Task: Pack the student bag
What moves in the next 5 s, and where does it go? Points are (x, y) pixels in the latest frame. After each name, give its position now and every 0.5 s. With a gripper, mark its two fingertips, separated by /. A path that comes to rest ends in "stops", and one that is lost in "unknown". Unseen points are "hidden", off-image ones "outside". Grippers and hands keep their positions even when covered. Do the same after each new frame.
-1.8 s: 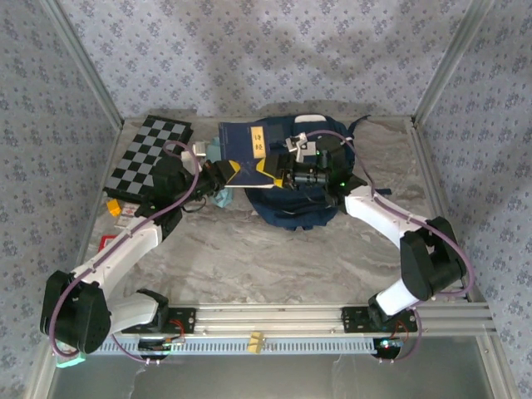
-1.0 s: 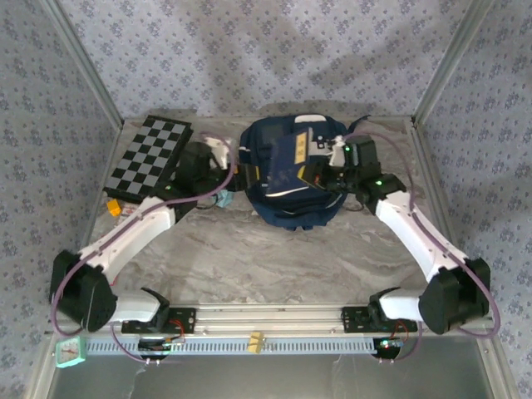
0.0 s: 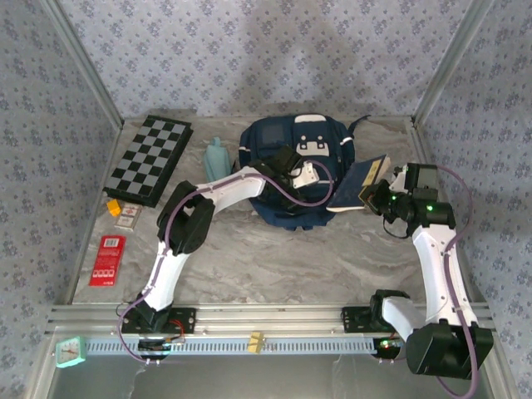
navy book with yellow label: (359, 184) (367, 190) (333, 187) (311, 185) (302, 185) (302, 185) (302, 185) hidden hidden hidden hidden
navy backpack: (297, 170) (297, 166) (294, 177) (294, 180) (294, 181) (294, 181) (295, 182) (296, 182) (296, 180) (298, 177) (299, 176)
robot's left gripper: (292, 181)/(300, 199) (297, 183)/(297, 184) (297, 149)/(298, 149) (295, 153)/(295, 153) (294, 154)/(294, 155) (294, 154)/(295, 154) (294, 159)/(295, 159) (255, 178)/(275, 178) (230, 191)/(246, 181) (238, 193)/(252, 181) (242, 197)/(254, 185)
robot's right gripper: (362, 196)/(362, 196) (370, 201)/(371, 202) (341, 199)/(342, 200) (317, 188)/(321, 191) (315, 193)/(324, 197) (307, 195)/(309, 195) (322, 197)/(329, 199) (322, 207)/(333, 211) (312, 217)/(320, 220) (341, 202)/(346, 205) (342, 200)/(348, 203)

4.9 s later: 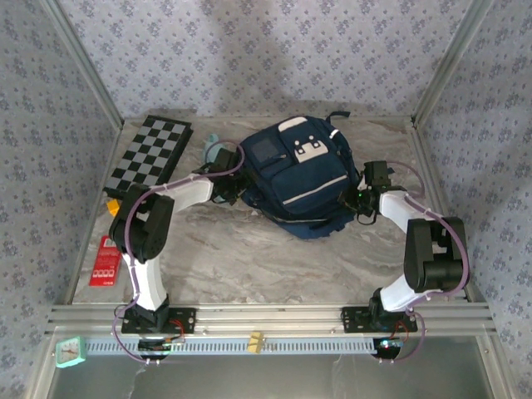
navy backpack: (299, 176) (300, 173) (303, 169) (307, 167) stops
robot's left gripper: (240, 195)/(253, 183) (248, 193)/(252, 188) (258, 185)/(259, 184) (266, 186)/(267, 185) (271, 189)/(272, 188) (275, 190)/(275, 190) (274, 190)/(274, 190) (273, 191)/(274, 190) (277, 189)/(277, 189) (278, 190)/(278, 189) (272, 189)/(272, 188)
robot's right gripper: (343, 200)/(348, 203) (342, 199)/(347, 202) (349, 170)/(362, 177) (294, 209)/(307, 210) (284, 203)/(295, 204) (285, 201)/(296, 201) (297, 204)/(300, 205) (279, 203)/(291, 204) (291, 199)/(299, 200) (294, 199)/(300, 199) (302, 206)/(304, 206)

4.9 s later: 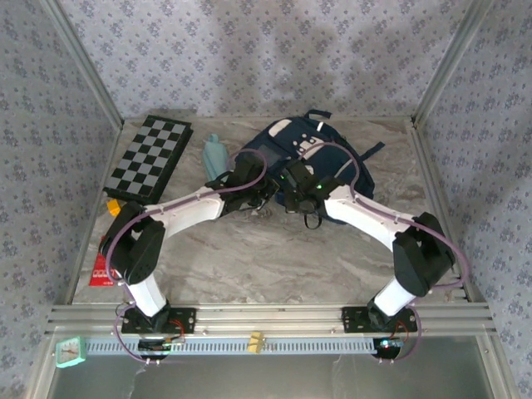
navy backpack: (308, 169) (304, 168) (299, 167) (294, 166) (290, 165) (290, 165) (288, 169) (289, 170) (291, 169) (292, 170) (292, 174)
robot's left gripper: (274, 189)/(274, 188) (254, 179)/(255, 179) (254, 180)/(255, 179) (250, 169)/(250, 169) (235, 187)/(247, 173) (271, 211)/(280, 197) (275, 202)/(275, 202) (243, 176)/(243, 176) (245, 202)/(257, 185) (262, 207)/(269, 197) (257, 202)/(257, 202)
robot's right gripper: (297, 202)/(300, 202) (319, 216)/(320, 216) (310, 217)/(315, 217) (312, 217)/(312, 217) (290, 218)/(290, 218) (290, 218)/(290, 218) (296, 219)/(296, 219) (290, 221)/(290, 221) (277, 218)/(278, 218) (278, 218)/(279, 218) (297, 223)/(297, 223)

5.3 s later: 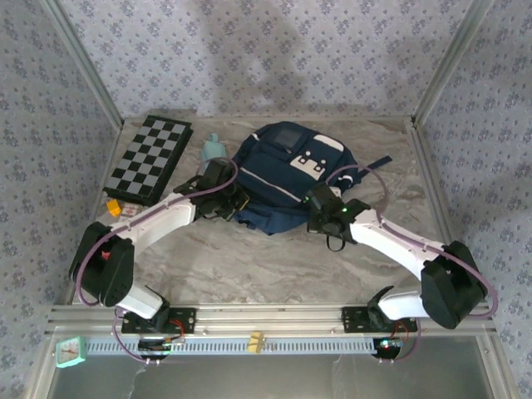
navy backpack: (292, 176) (292, 177) (291, 181) (291, 181) (291, 181) (293, 179) (299, 175) (306, 176) (310, 176) (317, 175) (318, 175)
robot's left gripper: (244, 201)/(244, 201) (239, 204)/(239, 203) (236, 203)/(248, 193) (261, 213)/(267, 210) (255, 224)/(257, 223) (254, 218)/(256, 217) (232, 190)/(242, 187) (278, 195)/(295, 192) (308, 199)/(325, 199) (300, 188)/(317, 188) (297, 199)/(311, 200)
robot's right gripper: (321, 222)/(322, 222) (334, 214)/(334, 214) (328, 209)/(346, 214) (317, 189)/(332, 196) (321, 173)/(334, 183) (327, 173)/(327, 173) (330, 169)/(330, 170) (334, 169)/(334, 169) (341, 169)/(341, 169) (339, 160)/(339, 160) (340, 163)/(341, 168)

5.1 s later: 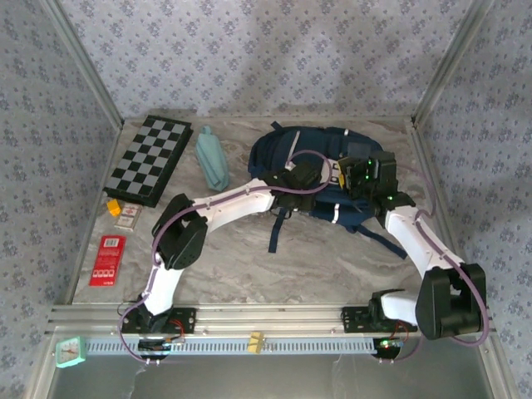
navy backpack: (318, 175) (318, 175) (317, 174) (316, 172) (316, 171) (316, 170) (315, 170) (314, 170) (314, 168) (310, 166) (301, 167)
robot's left gripper: (293, 201)/(307, 202) (286, 195)/(299, 194) (285, 190)/(293, 190) (278, 198)/(280, 198) (279, 193)/(287, 193) (312, 185)/(323, 186) (308, 185)/(318, 186) (310, 182)/(311, 182) (294, 185)/(294, 185) (291, 195)/(292, 195) (303, 199)/(303, 199)
robot's right gripper: (339, 165)/(340, 175) (324, 179)/(330, 203) (322, 179)/(328, 202) (328, 186)/(329, 190) (328, 178)/(328, 181) (329, 172)/(329, 174) (326, 173)/(326, 174) (326, 171)/(326, 173) (334, 171)/(334, 172) (338, 149)/(339, 150) (319, 167)/(328, 181)

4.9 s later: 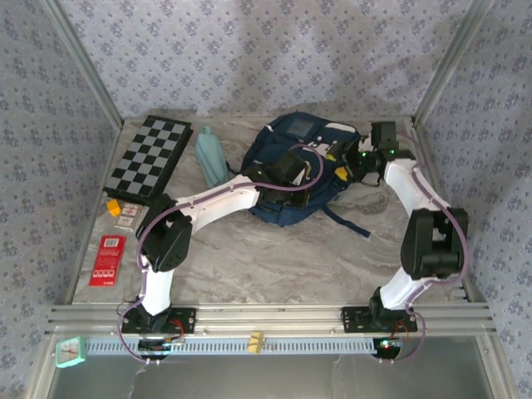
navy backpack: (301, 167) (301, 167) (304, 170) (298, 168) (291, 167) (284, 165) (292, 168) stops
robot's left gripper: (303, 199)/(303, 199) (301, 200)/(301, 200) (265, 203)/(265, 203) (277, 207)/(278, 207) (275, 206)/(275, 206) (273, 203)/(273, 203) (252, 189)/(252, 189) (244, 170)/(244, 170) (208, 174)/(226, 171) (180, 186)/(200, 176) (165, 196)/(188, 180)
robot's right gripper: (328, 156)/(336, 170) (312, 183)/(314, 185) (329, 179)/(329, 179) (322, 161)/(333, 173) (301, 179)/(311, 193) (299, 176)/(300, 177) (316, 169)/(317, 170) (317, 169)/(317, 170) (318, 168)/(335, 180) (237, 176)/(258, 172) (216, 172)/(231, 166)

